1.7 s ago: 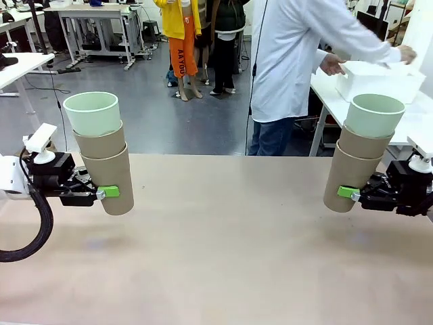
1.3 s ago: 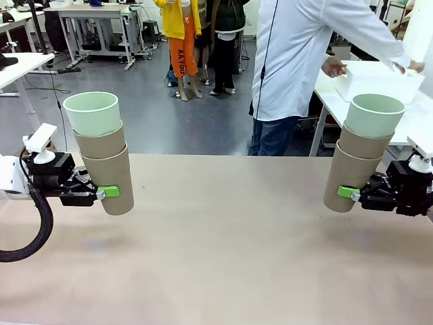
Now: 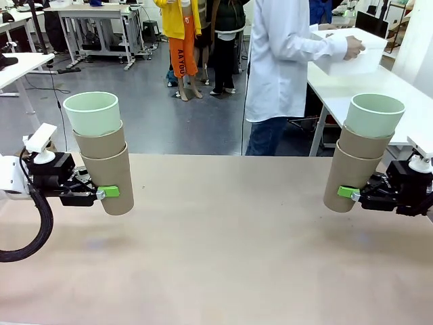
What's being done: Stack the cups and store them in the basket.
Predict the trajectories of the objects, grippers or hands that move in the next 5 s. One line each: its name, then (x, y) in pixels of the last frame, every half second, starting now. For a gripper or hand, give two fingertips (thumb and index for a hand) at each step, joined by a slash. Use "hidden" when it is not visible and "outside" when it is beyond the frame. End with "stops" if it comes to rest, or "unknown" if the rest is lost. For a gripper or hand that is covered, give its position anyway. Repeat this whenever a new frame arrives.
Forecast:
white plastic basket: (348, 51) (338, 59) (308, 83) (267, 102) (242, 150) (229, 186) (229, 192) (229, 193) (231, 191) (233, 189) (224, 187)
hand on the left: (364, 48)/(359, 53) (339, 48)/(342, 57) (281, 68)/(285, 80) (212, 83)/(211, 94) (173, 121)/(168, 133) (154, 151)/(147, 165) (151, 157)/(145, 171) (150, 158)/(144, 172) (156, 149)/(149, 164) (171, 130)/(162, 147) (190, 114)/(176, 132)
hand on the right: (336, 28)/(332, 35) (346, 34)/(342, 43) (336, 53)/(330, 63) (317, 72)/(321, 77) (307, 119)/(313, 128) (302, 156)/(309, 167) (303, 161)/(311, 171) (306, 160)/(313, 170) (308, 167)/(315, 176) (308, 184)/(315, 192) (301, 194)/(306, 202)

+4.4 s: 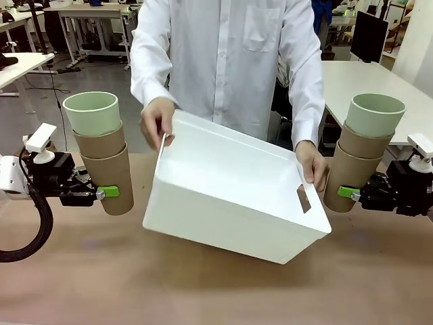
white plastic basket: (235, 189) (226, 187) (222, 186) (222, 186) (221, 185) (219, 185) (217, 186) (216, 186) (216, 186) (214, 187) (219, 181)
stack of brown and green cups: (361, 150) (361, 150) (360, 149) (340, 132) (283, 139) (247, 166) (237, 191) (237, 193) (235, 196) (229, 204) (229, 202)
hand on the left: (167, 133)/(159, 150) (186, 117)/(173, 135) (192, 111)/(178, 130) (193, 113)/(178, 130) (192, 113)/(178, 130) (190, 113)/(177, 130) (189, 114)/(175, 131) (187, 113)/(174, 130) (185, 114)/(172, 130) (181, 119)/(169, 135) (176, 119)/(164, 135)
hand on the right: (310, 181)/(317, 190) (302, 192)/(307, 200) (298, 197)/(303, 204) (297, 197)/(302, 204) (296, 197)/(302, 205) (295, 198)/(300, 205) (293, 198)/(298, 206) (294, 198)/(299, 206) (294, 199)/(299, 206) (293, 198)/(299, 206) (299, 188)/(306, 197)
robot's right gripper: (330, 172)/(336, 189) (330, 172)/(336, 189) (329, 172)/(336, 190) (330, 155)/(334, 171) (283, 158)/(280, 176) (255, 187)/(249, 208) (248, 210)/(241, 232) (248, 211)/(241, 233) (247, 212)/(242, 236) (251, 199)/(245, 224) (278, 158)/(275, 182)

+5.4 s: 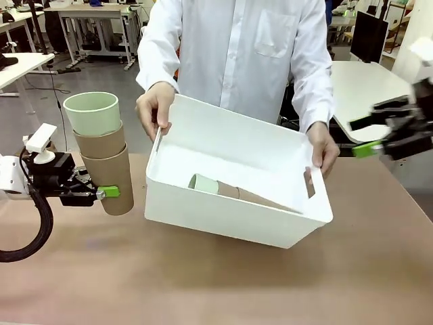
white plastic basket: (236, 173) (239, 174) (239, 174) (241, 172) (245, 176) (245, 178) (240, 179) (237, 179) (233, 178) stops
stack of brown and green cups: (242, 200) (248, 194) (248, 196) (249, 193) (230, 202) (217, 207) (213, 208) (210, 208) stops
stack of brown and green cups: (102, 151) (102, 151) (102, 151) (102, 151) (102, 151) (101, 147) (101, 119) (129, 88) (195, 95) (218, 120) (230, 140)
hand on the left: (163, 127)/(154, 141) (154, 142)/(147, 152) (154, 139)/(147, 151) (153, 144)/(146, 154) (155, 158)/(150, 167) (155, 168)/(150, 175) (151, 168)/(146, 176) (148, 168)/(143, 176) (144, 167)/(139, 175) stops
hand on the right: (317, 165)/(323, 174) (322, 135)/(331, 148) (321, 141)/(329, 153) (322, 131)/(331, 144) (320, 122)/(330, 136) (316, 117)/(328, 132) (312, 118)/(324, 132) (310, 118)/(321, 132) (306, 119)/(317, 133) (306, 122)/(316, 136) (305, 123)/(315, 137)
robot's left gripper: (120, 192)/(129, 171) (119, 192)/(128, 171) (119, 192)/(128, 171) (119, 192)/(128, 171) (119, 192)/(128, 171) (119, 192)/(128, 171) (110, 164)/(117, 144) (132, 128)/(134, 109) (182, 135)/(178, 116) (208, 155)/(202, 136) (215, 171)/(210, 152)
robot's right gripper: (351, 130)/(356, 151) (413, 139)/(432, 160) stops

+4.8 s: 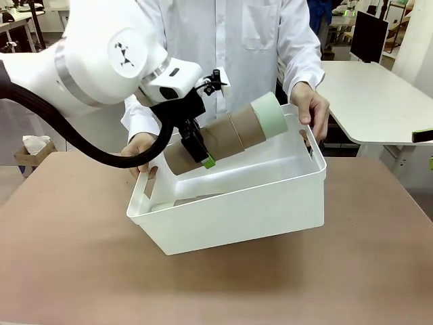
white plastic basket: (232, 181) (234, 179) (236, 178) (239, 178) (240, 179) (243, 180) (240, 176) (236, 172) (235, 168) (235, 157) (230, 134)
stack of brown and green cups: (206, 210) (208, 209) (211, 208) (214, 207) (214, 208) (217, 208) (213, 200) (208, 189) (206, 181) (209, 166) (209, 141)
stack of brown and green cups: (227, 135) (233, 148) (239, 160) (235, 169) (229, 176) (229, 181) (225, 177) (220, 170) (217, 163) (218, 151) (216, 132)
hand on the left: (143, 170)/(138, 178) (146, 170)/(141, 177) (149, 169)/(144, 176) (153, 170)/(148, 177) (154, 170)/(148, 178) (156, 171)/(151, 179) (153, 159)/(148, 167) (149, 143)/(143, 152) (148, 132)/(141, 142) (153, 122)/(146, 132) (161, 104)/(155, 113)
hand on the right: (305, 123)/(315, 137) (305, 122)/(315, 137) (306, 121)/(316, 136) (308, 122)/(319, 136) (309, 123)/(320, 137) (312, 124)/(323, 137) (314, 126)/(324, 139) (316, 128)/(325, 142) (318, 129)/(326, 143) (313, 120)/(321, 133) (298, 103)/(304, 115)
robot's left gripper: (212, 165)/(207, 146) (218, 179)/(213, 161) (225, 188)/(219, 170) (228, 191)/(222, 170) (225, 182)/(219, 161) (182, 132)/(181, 115) (68, 99)/(80, 85) (46, 120)/(61, 103) (46, 117)/(61, 100) stops

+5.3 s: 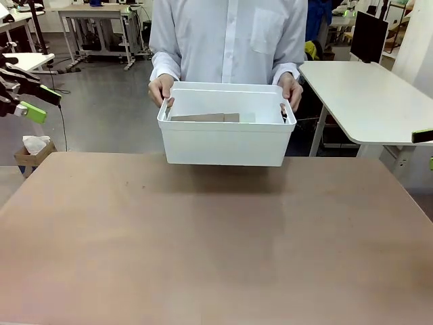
white plastic basket: (227, 123) (235, 116) (243, 109) (252, 102) (302, 78) (332, 67) (350, 65) (363, 71) (374, 83) stops
stack of brown and green cups: (207, 129) (217, 122) (228, 114) (238, 107) (294, 83) (328, 73) (348, 72) (363, 79) (375, 93) stops
stack of brown and green cups: (214, 123) (224, 115) (233, 108) (242, 100) (295, 77) (328, 67) (346, 67) (360, 75) (372, 89) stops
hand on the left: (166, 97)/(161, 106) (176, 92)/(173, 101) (186, 86)/(184, 97) (196, 81)/(196, 93) (274, 68)/(279, 78) (325, 63)/(328, 70) (358, 63)/(356, 68) (380, 70)/(375, 74) (393, 83)/(388, 87) (395, 85)/(390, 89) (350, 93)/(346, 99)
hand on the right: (286, 97)/(292, 108) (287, 88)/(293, 96) (288, 78)/(295, 84) (290, 69)/(297, 72) (317, 46)/(322, 48) (330, 38)/(334, 40) (334, 39)/(337, 41) (343, 46)/(344, 50) (357, 58)/(354, 63) (359, 59)/(355, 64) outside

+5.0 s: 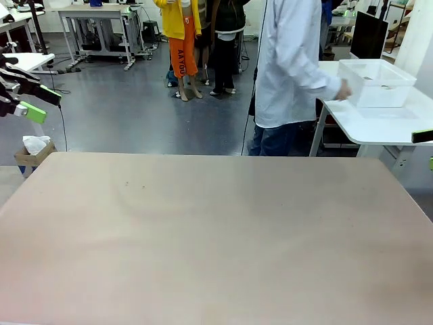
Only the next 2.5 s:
hand on the left: (350, 93)/(346, 99) (314, 109)/(311, 115) (285, 123)/(283, 128) (285, 125)/(282, 130) (285, 127)/(282, 132) (285, 129)/(281, 133)

